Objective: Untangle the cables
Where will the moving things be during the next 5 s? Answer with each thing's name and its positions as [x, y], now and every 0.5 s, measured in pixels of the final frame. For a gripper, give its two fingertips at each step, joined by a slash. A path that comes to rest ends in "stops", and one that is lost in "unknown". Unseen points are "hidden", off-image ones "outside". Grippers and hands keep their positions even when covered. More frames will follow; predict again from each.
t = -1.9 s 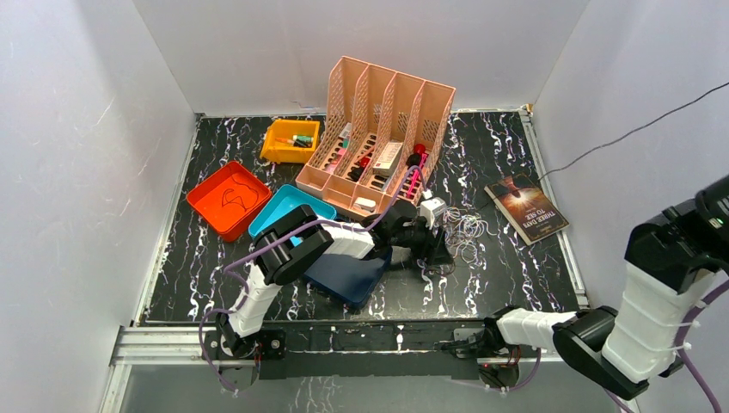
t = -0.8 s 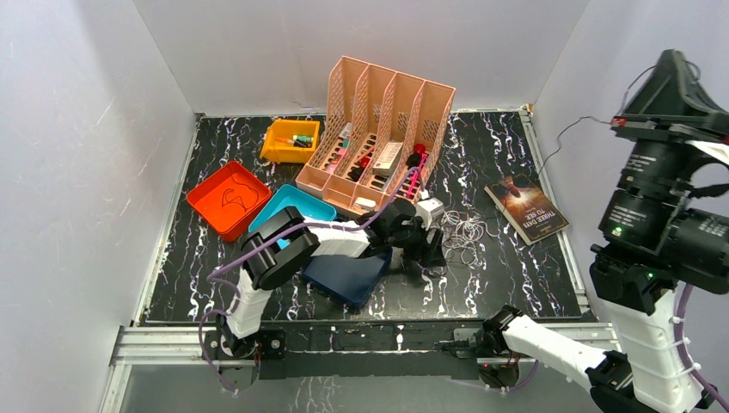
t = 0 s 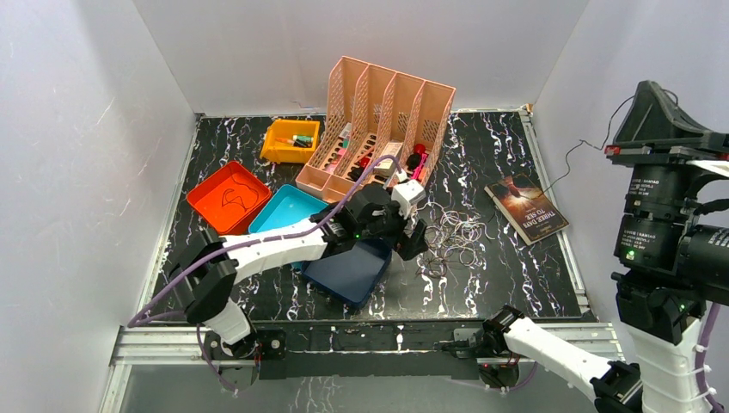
thin black cable: [579, 146] [518, 193] [438, 218] [412, 229] [386, 239] [373, 246] [360, 252] [349, 258] stops
robot's left gripper: [408, 225]/[428, 248] [396, 192]/[421, 220] [374, 162]/[402, 192] [362, 143]/[394, 172] [347, 137]/[380, 165] [293, 134]/[334, 154] [278, 160]/[317, 178] [283, 164]/[320, 183] [285, 164]/[321, 184] [291, 166]/[327, 187] [292, 166]/[328, 188]
robot's right gripper: [644, 78]/[644, 78] [527, 142]/[527, 142] [454, 201]/[454, 201] [408, 222]/[408, 222] [389, 217]/[389, 217] [361, 230]/[361, 230] [346, 249]/[347, 247] [362, 248]/[372, 232] [346, 233]/[355, 213] [336, 222]/[341, 205] [338, 211]/[338, 210]

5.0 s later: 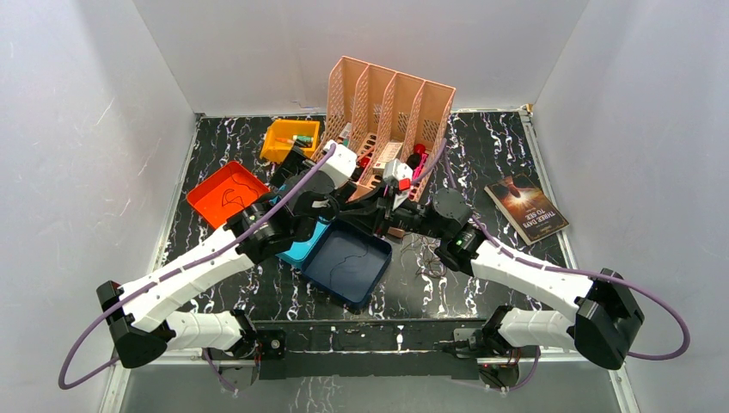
thin black cable: [347, 257] [354, 261] [360, 265] [359, 265] stops
robot's left gripper: [292, 165]/[328, 187] [290, 165]/[326, 187] [264, 158]/[302, 171] [221, 154]/[267, 158] [226, 156]/[273, 160] [238, 159]/[283, 165] [248, 162]/[292, 171] [261, 163]/[303, 174] [301, 183]/[339, 196] [328, 212]/[363, 222] [315, 210]/[350, 220]
robot's right gripper: [336, 213]/[338, 208] [349, 205]/[349, 205] [376, 214]/[376, 214] [388, 219]/[388, 219] [356, 242]/[356, 242] [354, 247]/[354, 247] [358, 261]/[358, 261] [356, 241]/[366, 231] [387, 227]/[404, 222] [416, 236]/[435, 237] [422, 255]/[437, 259]

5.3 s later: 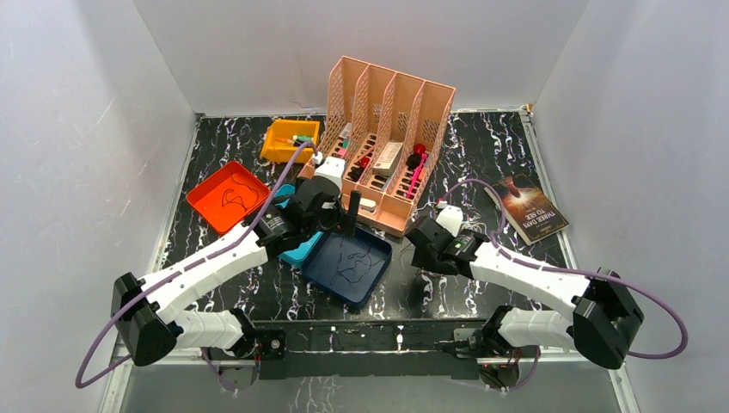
thin dark cable: [436, 259] [435, 257] [435, 249] [438, 238] [438, 234] [437, 231] [436, 229] [435, 227] [434, 221] [431, 217] [428, 218]
robot's left gripper: [318, 208]/[354, 217] [321, 208]/[356, 218] [332, 209]/[365, 221] [362, 197]/[390, 215] [394, 199]/[413, 222] [416, 204]/[428, 222] [428, 210]/[429, 212] [430, 200]/[430, 201] [431, 191]/[432, 192] [427, 194]/[428, 195] [423, 190]/[424, 191]
robot's right gripper: [418, 260]/[432, 264] [414, 264]/[420, 265] [423, 253]/[423, 253] [437, 222]/[437, 222] [438, 204]/[438, 204] [433, 203]/[433, 203] [430, 202]/[430, 202] [447, 208]/[453, 214] [436, 216]/[458, 209] [403, 208]/[425, 194] [404, 215]/[427, 199]

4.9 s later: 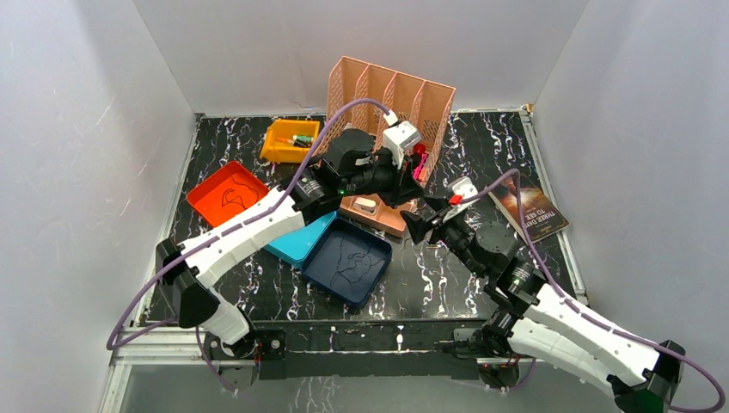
thin dark cable: [428, 218] [428, 217] [427, 211] [429, 182] [422, 148] [398, 125] [371, 103] [354, 114] [298, 143] [238, 172] [236, 183]
thin brown cable: [449, 238] [449, 238] [449, 238] hidden [435, 232] stops
robot's left gripper: [424, 192]/[425, 193] [421, 190]/[422, 191] [421, 192]/[422, 193] [427, 161]/[428, 162] [413, 121]/[414, 122] [387, 90]/[389, 91] [361, 79]/[363, 80] [339, 103]/[341, 104] [265, 97]/[267, 97] [221, 125]/[222, 124] [213, 144]/[214, 144]
robot's right gripper: [401, 210]/[422, 197] [417, 218]/[445, 200] [404, 205]/[428, 194] [409, 197]/[414, 195] [420, 209]/[424, 208] [422, 219]/[426, 219] [429, 234]/[439, 235] [423, 232]/[442, 232] stops

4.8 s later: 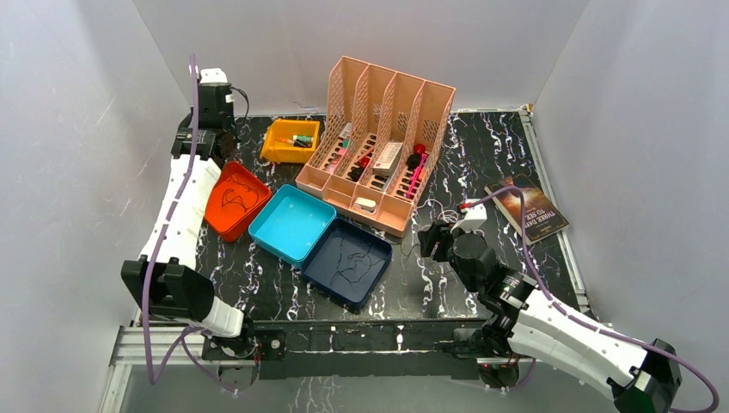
thin dark cable: [236, 180] [236, 186] [236, 194] stops
robot's left gripper: [216, 135]/[217, 135] [213, 152]/[215, 152] [219, 177]/[220, 177] [232, 198]/[233, 198] [227, 199]/[238, 196] [216, 187]/[233, 181] [232, 185]/[242, 181] [240, 189]/[243, 188] [243, 195]/[245, 195] [239, 195]/[247, 193] [226, 180]/[239, 176]

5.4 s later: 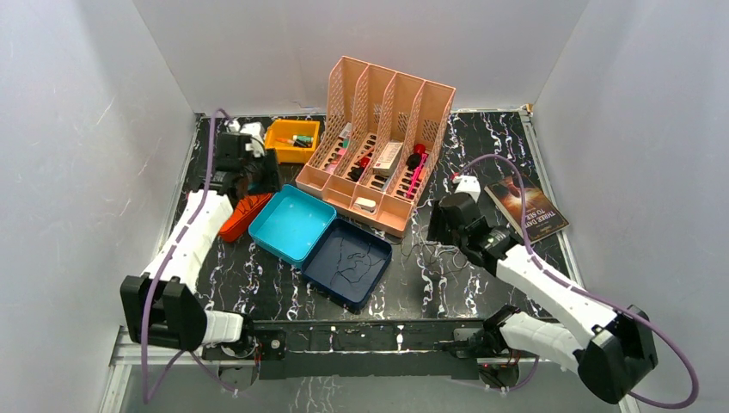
thin brown cable: [433, 243] [434, 243] [436, 242] [439, 237] [443, 227] [447, 218] [453, 206] [455, 186] [456, 140] [498, 96] [533, 68]
tangled white cable: [447, 246] [447, 247] [447, 247] [446, 244] [444, 238] [442, 231] [446, 231] [445, 234] [439, 243] [437, 248] [436, 251]
robot's left gripper: [263, 185]/[280, 183] [273, 196]/[290, 194] [275, 196]/[292, 194] [283, 193]/[302, 193] [321, 185]/[343, 191] [384, 185]/[407, 206] [427, 198]/[447, 227] [448, 213]/[464, 233] [454, 223]/[470, 241] [451, 225]/[468, 241] [444, 230]/[461, 246]
robot's right gripper: [430, 228]/[449, 229] [422, 242]/[437, 240] [428, 247]/[431, 247] [434, 228]/[434, 228] [444, 207]/[444, 207] [452, 188]/[452, 188] [460, 183]/[460, 183] [463, 175]/[463, 175] [490, 141]/[490, 141] [518, 104]/[518, 104] [599, 67]/[599, 67]

